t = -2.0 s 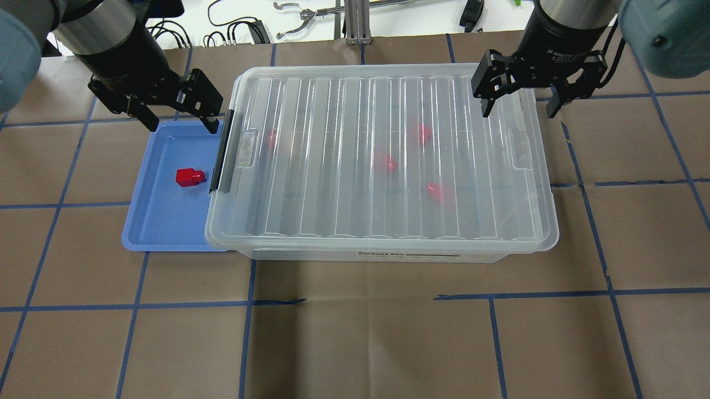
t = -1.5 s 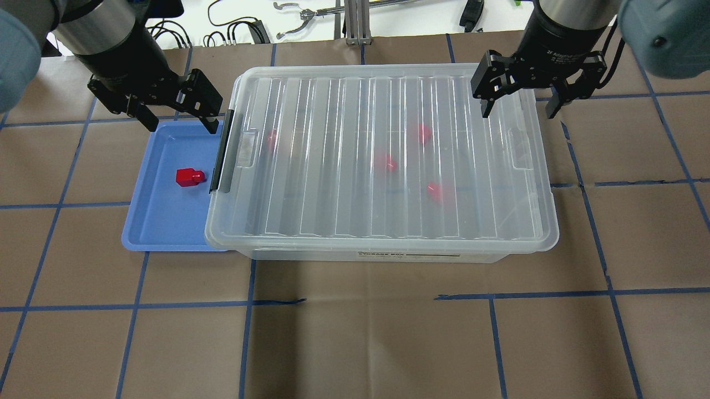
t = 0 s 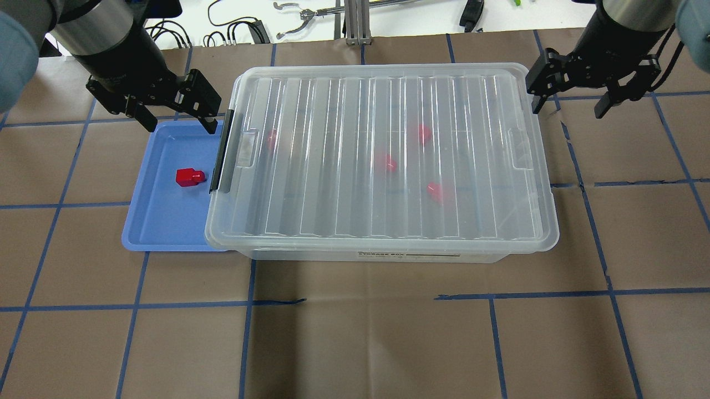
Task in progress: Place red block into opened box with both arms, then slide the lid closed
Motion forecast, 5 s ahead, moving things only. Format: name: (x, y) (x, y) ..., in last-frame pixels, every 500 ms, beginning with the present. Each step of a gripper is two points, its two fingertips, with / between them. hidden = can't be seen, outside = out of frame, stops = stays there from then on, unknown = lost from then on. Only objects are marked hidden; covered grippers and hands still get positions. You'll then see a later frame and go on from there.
clear ribbed plastic lid: (382, 157) (382, 157) (382, 157) (383, 157) (404, 157) (437, 156) (468, 156) (489, 156) (495, 156) stops
robot's left gripper: (158, 128)/(213, 129) (156, 127)/(212, 128) (155, 123)/(208, 130) (145, 110)/(188, 130) (146, 109)/(172, 144) (144, 109)/(149, 152) (135, 107)/(125, 152) (135, 115)/(126, 158) (159, 127)/(151, 164) (180, 139)/(172, 171) (188, 154)/(181, 185)
robot's right gripper: (535, 109)/(593, 114) (534, 138)/(587, 142) (529, 155)/(578, 156) (533, 162)/(582, 160) (556, 160)/(606, 156) (589, 160)/(639, 156) (621, 160)/(672, 156) (645, 158)/(697, 154) (656, 148)/outside (634, 105)/(694, 106) (542, 79)/(606, 81)

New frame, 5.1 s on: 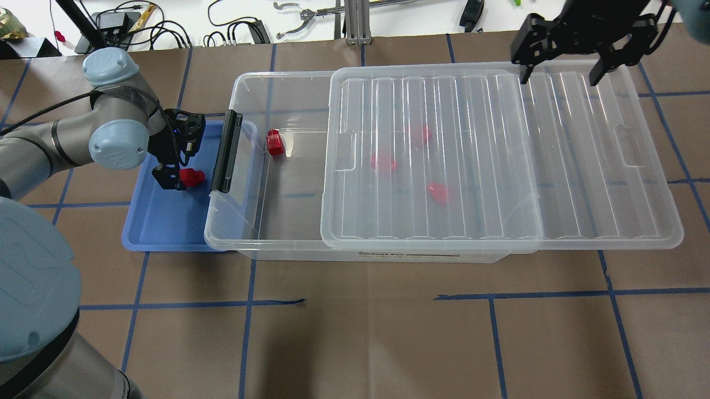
red block: (190, 176) (190, 176) (186, 167) (178, 154) (191, 151) (250, 152) (278, 162) (285, 171) (290, 180) stops
robot's left gripper: (189, 156)/(182, 187) (194, 169)/(188, 190) (190, 166)/(187, 178) (182, 150)/(178, 164) (194, 149)/(191, 164) (254, 150)/(252, 165) (279, 158)/(278, 173) (291, 174)/(291, 188) (295, 174)/(295, 194) (285, 148)/(285, 184) (263, 120)/(265, 160)
robot's right gripper: (525, 80)/(589, 82) (475, 89)/(538, 94) (481, 89)/(544, 94) (484, 92)/(547, 96) (484, 93)/(547, 97) (484, 93)/(547, 97) (484, 93)/(547, 98) (485, 93)/(547, 98) (485, 93)/(547, 98) (485, 93)/(547, 98) (499, 89)/(562, 94)

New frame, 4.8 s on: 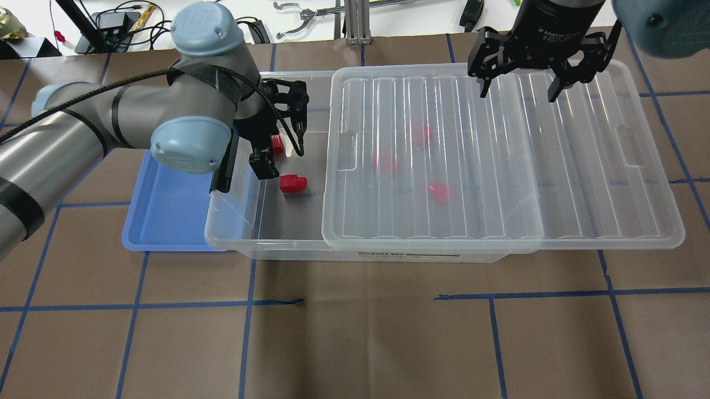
clear ribbed plastic lid: (495, 156) (495, 156) (495, 156) (495, 156) (495, 156) (495, 156) (486, 156) (465, 155) (446, 156) (427, 157) (409, 157)
robot's left gripper: (274, 135)/(274, 174) (252, 105)/(261, 145) (211, 90)/(243, 122) (164, 84)/(213, 102) (146, 94)/(201, 96) stops
robot's right gripper: (486, 93)/(548, 97) (540, 83)/(603, 87) (628, 89)/(689, 91) (684, 106)/outside (684, 128)/outside (669, 143)/outside (649, 149)/(701, 150) (631, 145)/(682, 146) (607, 148)/(657, 148) (590, 149)/(639, 148) (572, 157)/(620, 157)

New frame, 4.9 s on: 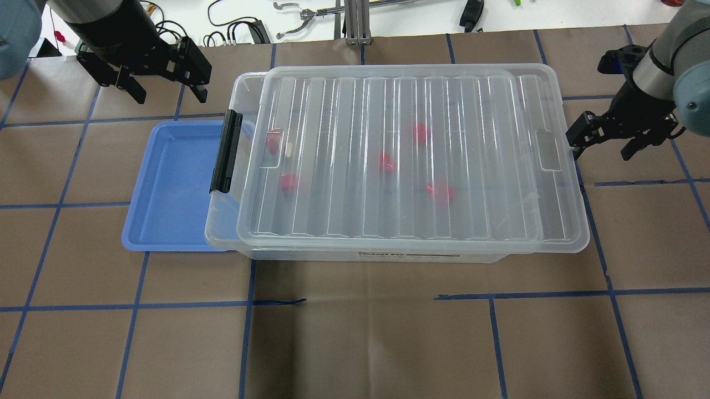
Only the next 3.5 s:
clear ribbed plastic lid: (412, 157) (395, 157) (384, 157) stops
robot's right gripper: (574, 156)/(622, 156) (555, 162)/(601, 163) (552, 153)/(600, 153) (553, 114)/(608, 113) (492, 92)/(552, 93) (488, 94)/(550, 95) (492, 105)/(557, 106) (491, 106)/(555, 107)

